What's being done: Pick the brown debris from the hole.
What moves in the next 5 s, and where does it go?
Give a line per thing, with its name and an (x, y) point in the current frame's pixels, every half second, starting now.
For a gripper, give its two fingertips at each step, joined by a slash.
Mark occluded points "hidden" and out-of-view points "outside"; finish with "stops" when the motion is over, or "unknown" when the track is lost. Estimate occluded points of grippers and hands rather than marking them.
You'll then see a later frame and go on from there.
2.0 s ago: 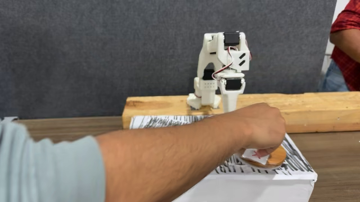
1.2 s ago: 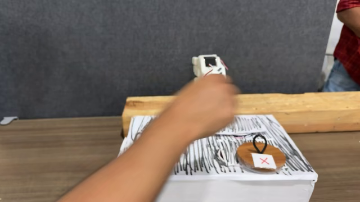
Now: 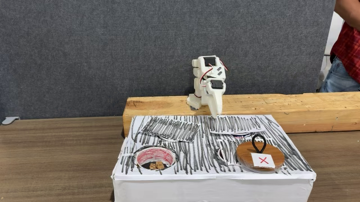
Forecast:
white robot gripper: (219, 114)/(215, 118) (219, 114)/(215, 118) (219, 114)/(215, 118) (219, 114)/(215, 118) (219, 114)/(215, 118) (219, 114)/(215, 118) (223, 109)/(215, 118) (217, 117)/(215, 118) (218, 94)/(216, 95) (183, 102)/(184, 102) (156, 136)/(165, 132)

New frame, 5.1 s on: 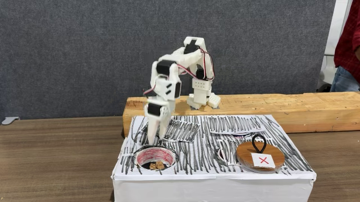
brown debris: (157, 166) (157, 166) (157, 166) (157, 166) (158, 166) (161, 166) (164, 166) (178, 150) (191, 135) (207, 128) (206, 135)
white robot gripper: (151, 145)/(161, 139) (153, 153)/(164, 146) (156, 161)/(166, 153) (153, 167)/(165, 156) (153, 169)/(164, 159) (155, 169)/(164, 161) (157, 169)/(163, 163) (171, 155)/(175, 149) (185, 141)/(188, 135) (203, 134)/(204, 129) (213, 137)/(213, 132)

